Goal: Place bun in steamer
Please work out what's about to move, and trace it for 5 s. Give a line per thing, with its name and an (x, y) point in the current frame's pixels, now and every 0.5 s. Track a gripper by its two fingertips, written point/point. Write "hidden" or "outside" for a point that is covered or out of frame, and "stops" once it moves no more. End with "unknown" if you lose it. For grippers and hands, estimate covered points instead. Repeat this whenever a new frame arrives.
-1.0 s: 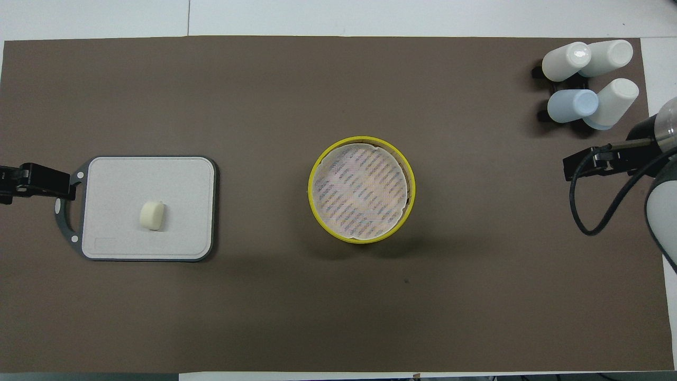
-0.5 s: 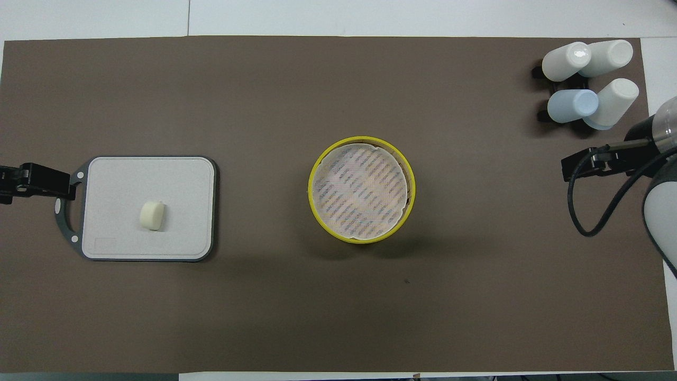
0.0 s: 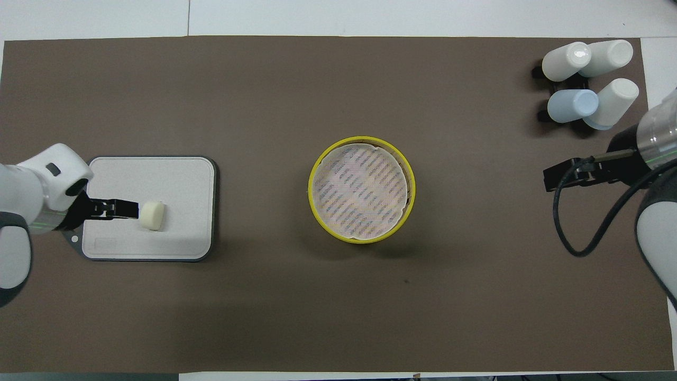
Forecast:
white bun: (152, 216) (152, 216) (152, 216) (149, 206) (114, 185) (130, 181) (187, 180) (298, 188) hidden (349, 198) hidden
yellow-rimmed woven steamer lid: (362, 189) (362, 189) (362, 189) (362, 189) (362, 189) (370, 185) (519, 129) (537, 132) (538, 136) (488, 131) (369, 173)
robot's left gripper: (135, 213)/(91, 214) (170, 216)/(133, 215) (168, 217)/(150, 215) (160, 207)/(142, 207) (127, 180)/(104, 183) (175, 176)/(152, 182) (209, 171)/(187, 178) (345, 192)/(327, 199) (358, 195)/(339, 203) (322, 171)/(284, 190) (130, 171)/(77, 181)
robot's right gripper: (603, 175)/(545, 183) (387, 175)/(337, 186) (326, 178)/(285, 184) (326, 190)/(286, 195) (325, 193)/(306, 196) (333, 190)/(329, 191) (477, 149)/(473, 151) (488, 157)/(485, 159) (493, 160)/(489, 161) (476, 154)/(473, 156) (313, 189)/(309, 190)

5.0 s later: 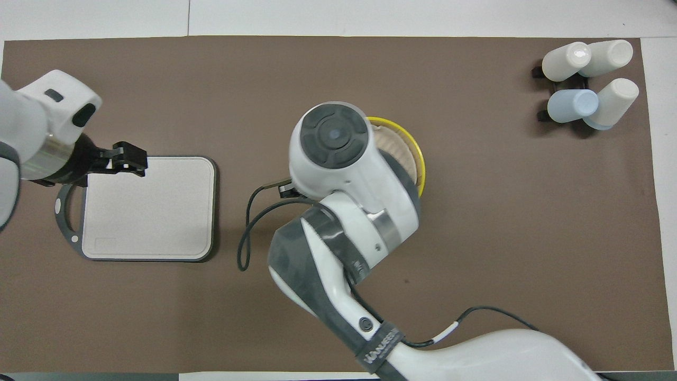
yellow-rimmed woven steamer lid: (369, 173) (368, 182) (365, 184) stops
robot's left gripper: (140, 169)/(87, 180) (93, 185)/(38, 190) (93, 186)/(39, 192) (83, 175)/(28, 182) (81, 176)/(25, 182) (79, 176)/(23, 181) (77, 176)/(20, 181) stops
robot's right gripper: (319, 185)/(315, 186) (318, 192)/(315, 193) (316, 194)/(312, 195) (315, 193)/(311, 193) (310, 200)/(306, 200) (313, 200)/(309, 200) (336, 198)/(308, 202) (363, 166)/(319, 169) (528, 163)/(474, 166) (589, 171)/(532, 177) (591, 165)/(534, 172)

